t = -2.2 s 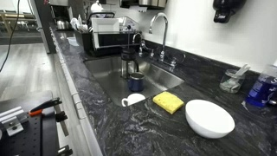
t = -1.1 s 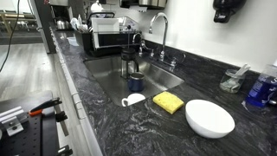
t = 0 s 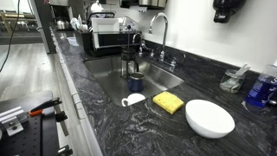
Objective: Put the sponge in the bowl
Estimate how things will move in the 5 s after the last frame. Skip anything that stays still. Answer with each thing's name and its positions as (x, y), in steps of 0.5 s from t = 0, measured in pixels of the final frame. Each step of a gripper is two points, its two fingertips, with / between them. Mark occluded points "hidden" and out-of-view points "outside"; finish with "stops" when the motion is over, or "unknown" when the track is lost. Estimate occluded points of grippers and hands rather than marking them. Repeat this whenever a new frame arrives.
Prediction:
gripper: outside/(104, 3) outside/(104, 3) outside/(104, 3) outside/(104, 3) outside/(104, 3) outside/(107, 4) (143, 23)/(122, 23) (158, 46)/(129, 44) (166, 55)/(134, 55) (163, 57)/(134, 58) (164, 68)/(138, 68)

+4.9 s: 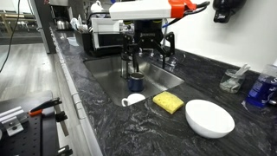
yellow sponge: (168, 102) (168, 102) (168, 102) (168, 102) (168, 102) (168, 102) (169, 103) (172, 103) (173, 102) (176, 93) (181, 79)
gripper: (163, 67)/(137, 66) (166, 82)/(141, 80) (167, 98)/(143, 94) (170, 95)/(147, 92) (172, 95)/(149, 93) (173, 98)/(149, 96) (169, 101)/(152, 99) (163, 101)/(159, 101) (161, 99)/(160, 99) (162, 90)/(162, 89) (168, 75)/(168, 74)

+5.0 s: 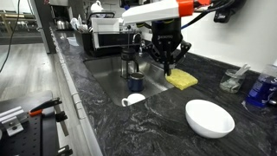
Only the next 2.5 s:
yellow sponge: (181, 79) (196, 84) (199, 97) (204, 105) (210, 111) (216, 116)
white bowl: (209, 118) (209, 118) (209, 118) (212, 119) (215, 121) (218, 122)
gripper: (168, 75)/(168, 74) (184, 75)/(183, 75) (183, 90)/(182, 89) (193, 100)/(192, 100) (202, 109)/(190, 104) (210, 104)/(184, 94)

